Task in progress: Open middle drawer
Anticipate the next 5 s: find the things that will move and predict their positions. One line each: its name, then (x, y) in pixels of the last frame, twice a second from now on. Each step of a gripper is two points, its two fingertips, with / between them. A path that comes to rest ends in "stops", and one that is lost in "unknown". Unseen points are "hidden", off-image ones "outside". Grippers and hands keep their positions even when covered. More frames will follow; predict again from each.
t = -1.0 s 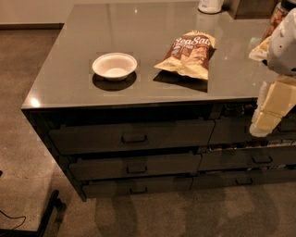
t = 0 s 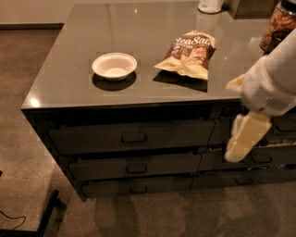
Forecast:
robot gripper: (228, 87)/(232, 159) (204, 110)/(204, 176) (191, 122)/(188, 185) (188, 131)/(187, 192) (186, 139)/(185, 199) (181, 147)/(180, 203) (176, 154)/(175, 206) (174, 155)/(173, 207) (169, 156)/(169, 206) (166, 155)/(166, 203) (164, 152)/(164, 198)

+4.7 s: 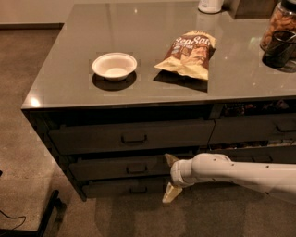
dark gray drawer with black handle: (135, 167) (135, 167) (135, 167) (135, 167) (135, 167) (135, 167) (135, 167) (135, 168) (135, 170) (135, 173) (135, 176)
robot gripper: (165, 154)/(165, 201) (163, 151)/(163, 197) (160, 150)/(160, 193) (158, 150)/(157, 191) (156, 150)/(156, 191) (155, 151)/(155, 191) (155, 152)/(156, 193) (156, 153)/(157, 196) (156, 157)/(159, 200) (156, 162)/(160, 206) (157, 168)/(164, 215)

